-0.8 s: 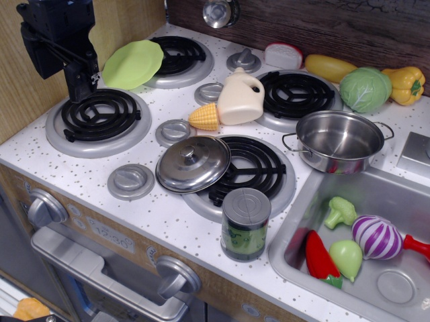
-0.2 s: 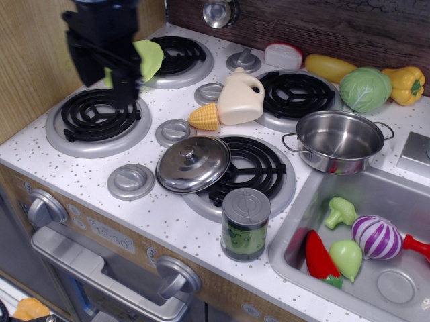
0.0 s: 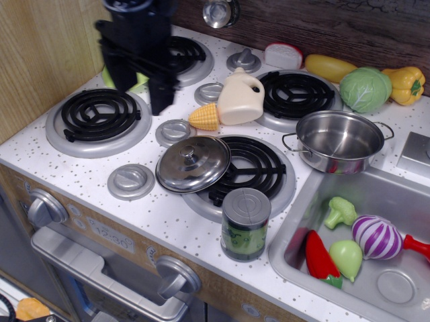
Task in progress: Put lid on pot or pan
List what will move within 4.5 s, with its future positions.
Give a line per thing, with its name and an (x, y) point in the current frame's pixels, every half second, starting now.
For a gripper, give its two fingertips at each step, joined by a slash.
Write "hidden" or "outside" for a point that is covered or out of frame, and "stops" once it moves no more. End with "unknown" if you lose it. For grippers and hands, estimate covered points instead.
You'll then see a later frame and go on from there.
silver metal pot lid: (193, 164) (193, 164) (193, 164) (193, 164) (231, 138) (279, 105) (312, 91) (324, 104) (332, 117) (332, 130)
black robot gripper: (124, 90)/(159, 112) (160, 122)/(194, 140) (166, 140)/(198, 155) (172, 149)/(192, 160) (217, 124)/(233, 133) (269, 91)/(287, 101) (304, 77)/(322, 87) (314, 93)/(330, 101) (322, 106)/(339, 113) (317, 110)/(351, 124)

